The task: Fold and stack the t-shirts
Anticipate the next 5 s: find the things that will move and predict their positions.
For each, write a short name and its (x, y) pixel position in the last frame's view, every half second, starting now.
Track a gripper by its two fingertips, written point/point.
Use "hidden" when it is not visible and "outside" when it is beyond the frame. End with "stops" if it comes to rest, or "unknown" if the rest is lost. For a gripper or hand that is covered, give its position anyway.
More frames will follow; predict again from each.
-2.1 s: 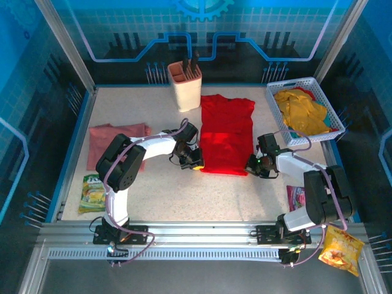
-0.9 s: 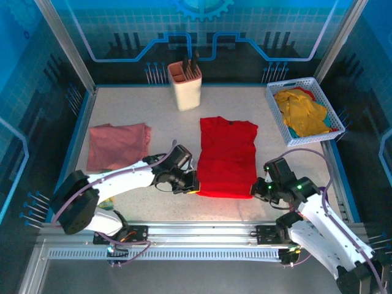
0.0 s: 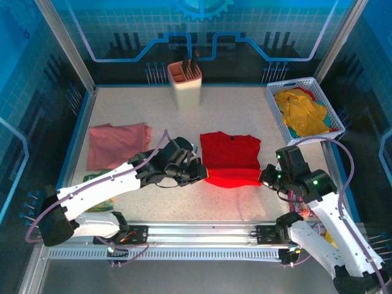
red t-shirt: (231, 161) (232, 160) (232, 160) (232, 159) (233, 159) (234, 156) (234, 152) (231, 146) (229, 143) stops
robot's left gripper: (207, 176)/(207, 176) (207, 175)/(207, 175) (210, 175)/(210, 175) (206, 169)/(206, 169) (208, 157)/(209, 157) (210, 147)/(210, 147) (208, 143)/(208, 143) (203, 139)/(204, 136) (188, 139)/(192, 129) (207, 171)/(216, 166) (210, 172)/(216, 169)
robot's right gripper: (262, 178)/(262, 178) (264, 175)/(264, 175) (265, 177)/(265, 177) (261, 169)/(261, 169) (260, 158)/(260, 158) (260, 145)/(260, 146) (255, 136)/(255, 137) (246, 124)/(247, 125) (240, 114)/(253, 125) (248, 147)/(262, 156) (248, 150)/(261, 159)

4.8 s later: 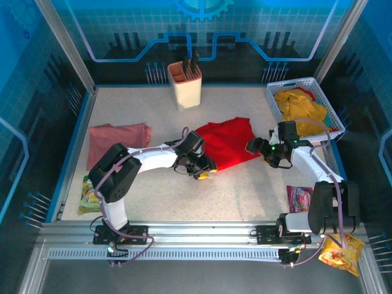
red t-shirt: (228, 143) (228, 143) (225, 145) (220, 148) (218, 147) stops
robot's left gripper: (207, 176)/(215, 171) (211, 170)/(216, 167) (208, 168)/(208, 168) (190, 168)/(199, 164) (208, 137)/(214, 133) (200, 136)/(206, 131) (193, 133)/(200, 127) (174, 138)/(186, 133) (182, 144)/(193, 142) (192, 146)/(200, 144) (198, 145)/(199, 145)
robot's right gripper: (248, 150)/(262, 159) (248, 154)/(261, 164) (251, 153)/(264, 163) (251, 149)/(264, 159) (228, 124)/(238, 135) (224, 116)/(232, 126) (225, 117)/(232, 127) (228, 109)/(241, 117) (233, 141)/(251, 147) (237, 153)/(255, 158) (241, 152)/(259, 159)

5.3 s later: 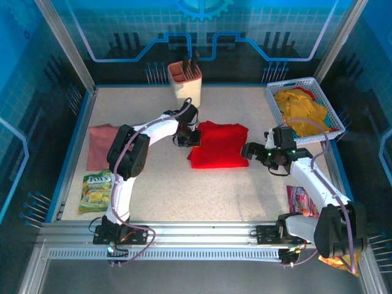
red t-shirt: (220, 145) (181, 143) (156, 141) (136, 139) (132, 138) (128, 139) (124, 141) (122, 143) (120, 145) stops
robot's left gripper: (197, 146)/(197, 146) (169, 133)/(169, 133) (145, 132)/(145, 132) (131, 124)/(131, 124) (123, 124)/(123, 124) (117, 124)/(117, 124) (112, 128)/(112, 128) (105, 129)/(106, 129) (76, 134)/(99, 133) (97, 128)/(120, 123) (118, 146)/(139, 141)
robot's right gripper: (244, 153)/(261, 160) (244, 153)/(261, 160) (241, 149)/(257, 158) (239, 148)/(255, 157) (237, 148)/(253, 157) (233, 150)/(251, 157) (231, 152)/(249, 160) (228, 152)/(245, 160) (227, 151)/(244, 158) (236, 149)/(255, 154) (256, 153)/(278, 152)

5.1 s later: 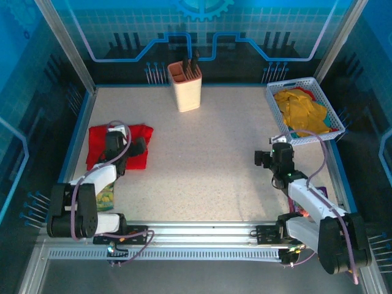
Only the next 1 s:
robot's left gripper: (120, 145)/(140, 141) (123, 140)/(143, 138) (127, 137)/(147, 137)
robot's right gripper: (261, 152)/(283, 152) (261, 141)/(283, 141) (256, 138)/(277, 136)

